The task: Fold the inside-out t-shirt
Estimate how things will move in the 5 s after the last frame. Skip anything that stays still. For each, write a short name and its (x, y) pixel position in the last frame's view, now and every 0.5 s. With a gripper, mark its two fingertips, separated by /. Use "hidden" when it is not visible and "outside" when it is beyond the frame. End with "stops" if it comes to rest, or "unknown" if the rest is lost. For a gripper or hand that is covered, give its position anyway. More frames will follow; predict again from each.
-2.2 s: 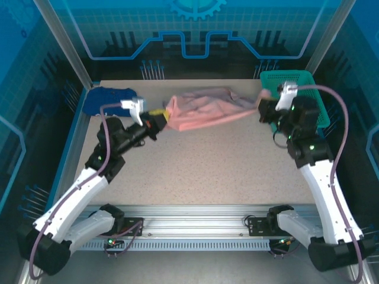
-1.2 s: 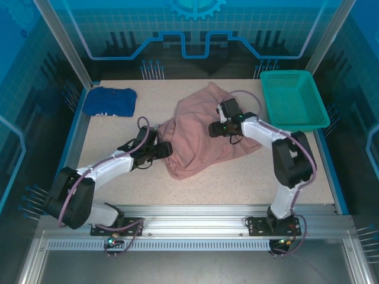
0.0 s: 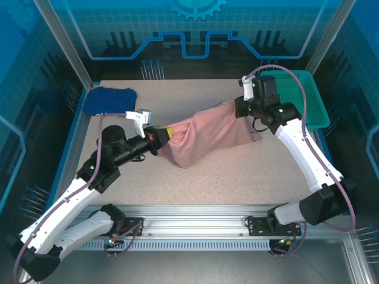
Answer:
pink t-shirt: (210, 133) (210, 145) (216, 151) stops
robot's left gripper: (172, 128)/(172, 128) (169, 135)/(170, 135) (173, 158)/(174, 158) (171, 158)/(171, 158) (172, 155)/(172, 155) (178, 167)/(178, 167) (176, 169)/(177, 169) (175, 169)/(175, 169) (175, 171)/(175, 171) (178, 151)/(191, 160) (194, 149)/(195, 149)
robot's right gripper: (238, 102)/(238, 102) (245, 126)/(247, 126) (214, 155)/(229, 150) (206, 149)/(213, 146) (228, 137)/(228, 137) (240, 173)/(248, 173) (210, 168)/(220, 160) (199, 170)/(201, 168) (198, 149)/(198, 149) (197, 144)/(197, 144) (202, 144)/(207, 142)

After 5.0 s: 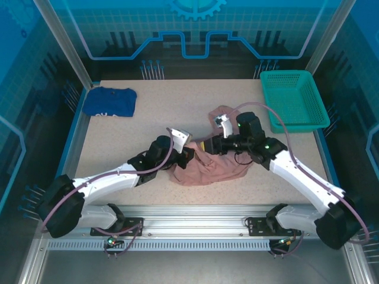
robot's left gripper: (194, 149)/(195, 149) (193, 148)/(194, 148) (178, 145)/(183, 147) (168, 143)/(184, 151) (188, 143)/(198, 160) (208, 155)/(208, 155) (205, 151)/(205, 151) (197, 144)/(197, 145) (186, 143)/(194, 143) (197, 163)/(202, 166) (212, 164)/(214, 165)
robot's right gripper: (202, 144)/(207, 142) (211, 163)/(221, 156) (211, 153)/(211, 153) (209, 156)/(209, 156) (211, 156)/(211, 156) (216, 152)/(217, 152) (212, 164)/(226, 158) (212, 158)/(212, 158) (211, 159)/(211, 159) (213, 160)/(213, 159) (214, 161)/(214, 161)

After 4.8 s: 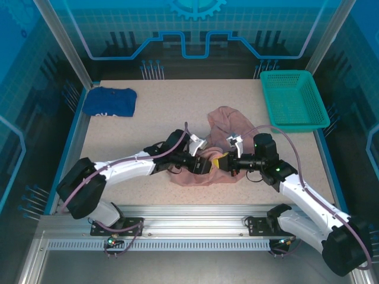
robot's left gripper: (206, 165)/(212, 169) (211, 156)/(211, 157) (202, 159)/(202, 159) (198, 164)/(198, 164) (199, 158)/(199, 158) (199, 157)/(200, 158) (199, 157)/(201, 158) (199, 154)/(200, 155) (193, 150)/(193, 150) (190, 153)/(190, 153) (190, 154)/(190, 154)
robot's right gripper: (214, 161)/(214, 160) (220, 160)/(220, 160) (223, 150)/(223, 150) (213, 155)/(216, 152) (200, 171)/(207, 162) (204, 163)/(204, 163) (206, 164)/(206, 164) (207, 166)/(207, 165) (214, 165)/(214, 165) (222, 163)/(227, 161) (212, 166)/(219, 158)

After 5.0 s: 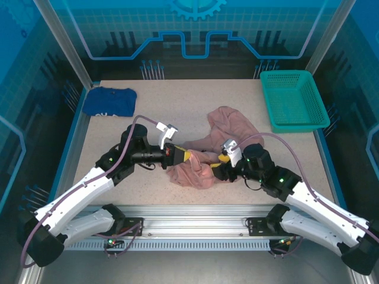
robot's left gripper: (190, 154)/(190, 154) (191, 154)/(191, 154) (187, 149)/(187, 149) (189, 147)/(189, 147) (189, 147)/(189, 147) (189, 147)/(189, 147) (188, 147)/(191, 147) (190, 159)/(198, 164) (198, 153)/(206, 159) (206, 154)/(206, 154) (203, 166)/(203, 166)
robot's right gripper: (212, 166)/(219, 158) (195, 171)/(201, 161) (205, 158)/(205, 158) (217, 151)/(221, 148) (205, 165)/(212, 156) (199, 161)/(201, 158) (219, 141)/(219, 141) (223, 140)/(223, 140) (224, 139)/(225, 139) (228, 137)/(228, 137) (235, 135)/(235, 135)

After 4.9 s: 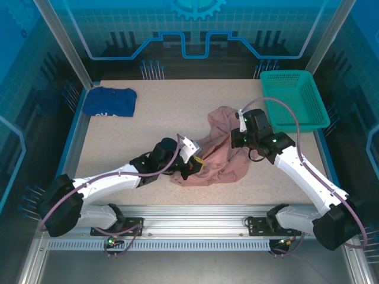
pink t-shirt: (215, 150) (215, 150) (215, 150) (215, 150) (215, 150) (215, 150) (215, 150) (214, 150) (211, 150) (208, 149) (196, 139)
robot's left gripper: (204, 164)/(204, 164) (201, 170)/(202, 172) (197, 165)/(204, 176) (205, 165)/(212, 179) (210, 167)/(214, 177) (209, 173)/(209, 173) (199, 162)/(199, 162) (190, 148)/(190, 148) (166, 132)/(166, 132) (155, 121)/(156, 121) (133, 94)/(133, 94)
robot's right gripper: (234, 134)/(234, 134) (232, 142)/(232, 142) (231, 142)/(231, 142) (231, 142)/(231, 142) (231, 142)/(231, 142) (235, 139)/(235, 139) (232, 141)/(232, 141) (224, 134)/(233, 132) (232, 137)/(245, 136) (236, 136)/(236, 136) (254, 107)/(254, 107)

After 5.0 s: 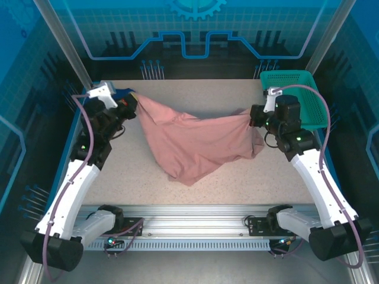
pink t-shirt: (196, 139) (181, 143) (181, 145) (182, 146) (182, 146) (182, 146) (182, 146) (182, 146) (182, 134) (182, 123) (183, 118)
robot's left gripper: (133, 95)/(133, 95) (116, 94)/(116, 94) (126, 111)/(126, 111) (127, 111)/(127, 111) (127, 110)/(127, 110) (126, 110)/(126, 110) (126, 110)/(126, 110) (126, 110)/(126, 110) (126, 111)/(126, 111) (120, 102)/(121, 101) (56, 56)/(56, 56)
robot's right gripper: (254, 108)/(254, 108) (228, 139)/(235, 139) (224, 158)/(234, 158) (219, 156)/(228, 156) (224, 152)/(230, 152) (247, 145)/(252, 145) (236, 152)/(243, 154) (235, 154)/(238, 155) (240, 139)/(241, 139) (246, 114)/(246, 114) (310, 89)/(311, 89)

